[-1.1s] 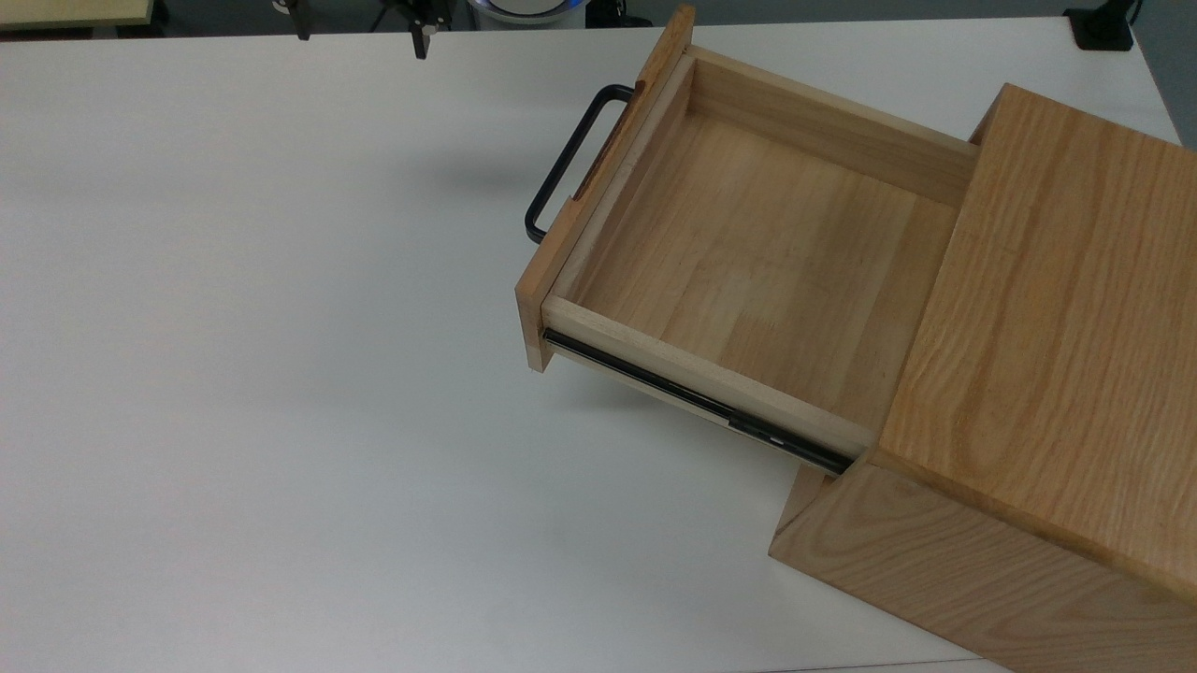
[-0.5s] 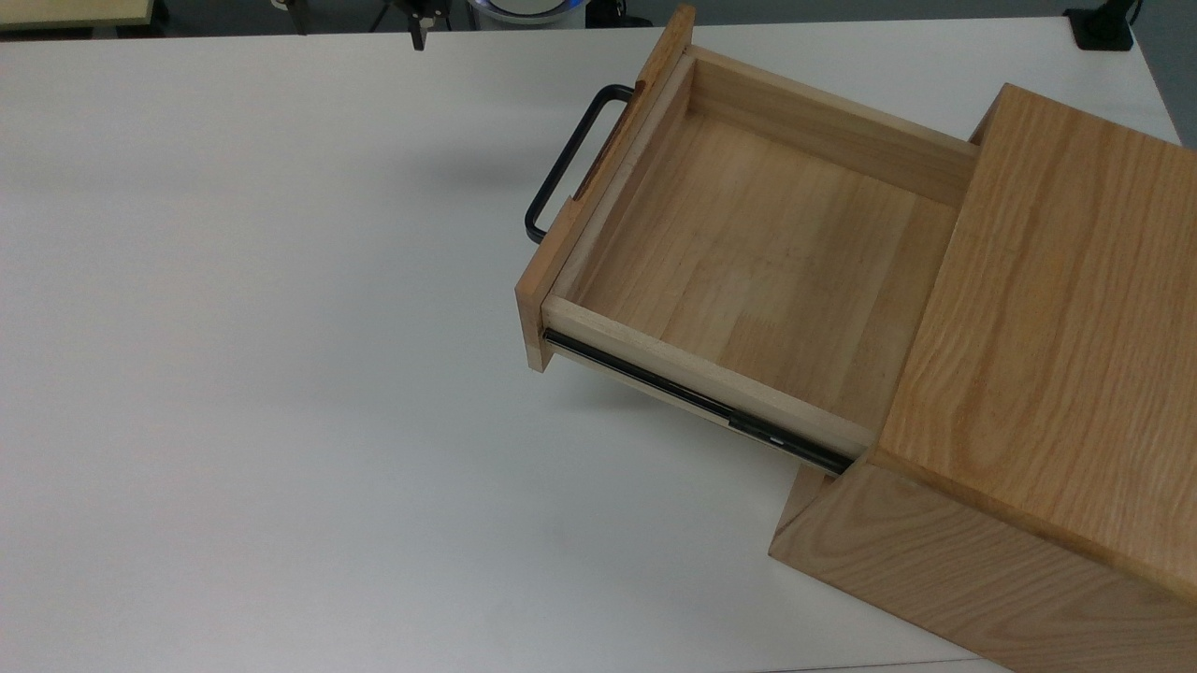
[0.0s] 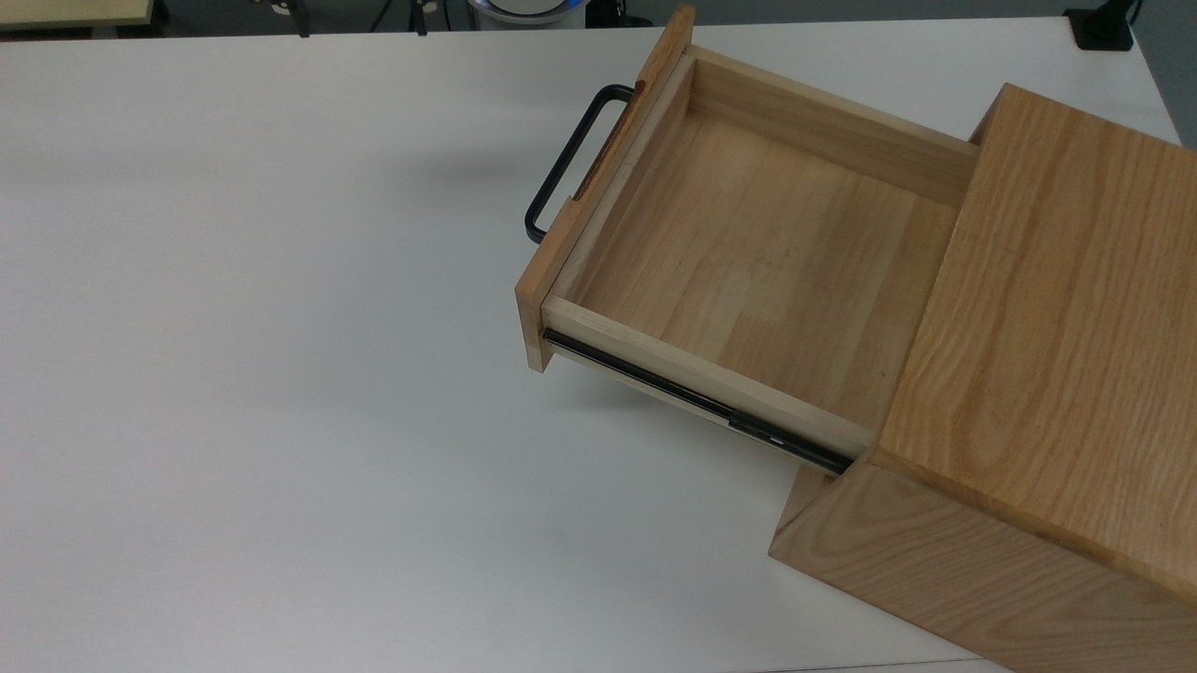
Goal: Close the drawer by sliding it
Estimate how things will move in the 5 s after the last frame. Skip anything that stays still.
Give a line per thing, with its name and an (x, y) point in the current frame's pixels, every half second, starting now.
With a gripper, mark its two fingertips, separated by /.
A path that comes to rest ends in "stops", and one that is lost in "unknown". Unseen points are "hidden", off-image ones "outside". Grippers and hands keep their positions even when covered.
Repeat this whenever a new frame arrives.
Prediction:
wooden drawer with black handle: (752, 252) (752, 252) (752, 252) (773, 261) (832, 285) (924, 323) (1021, 361) (1072, 382) stops
black robot gripper: (305, 36)/(421, 34) (320, 53)/(384, 5) (396, 93)/(425, 43) (504, 145)/(520, 112) (623, 191)/(635, 168) (716, 232)/(727, 211) (803, 277)/(813, 257) (840, 304)/(849, 284) (777, 259)/(790, 241) (685, 187)/(703, 174) outside

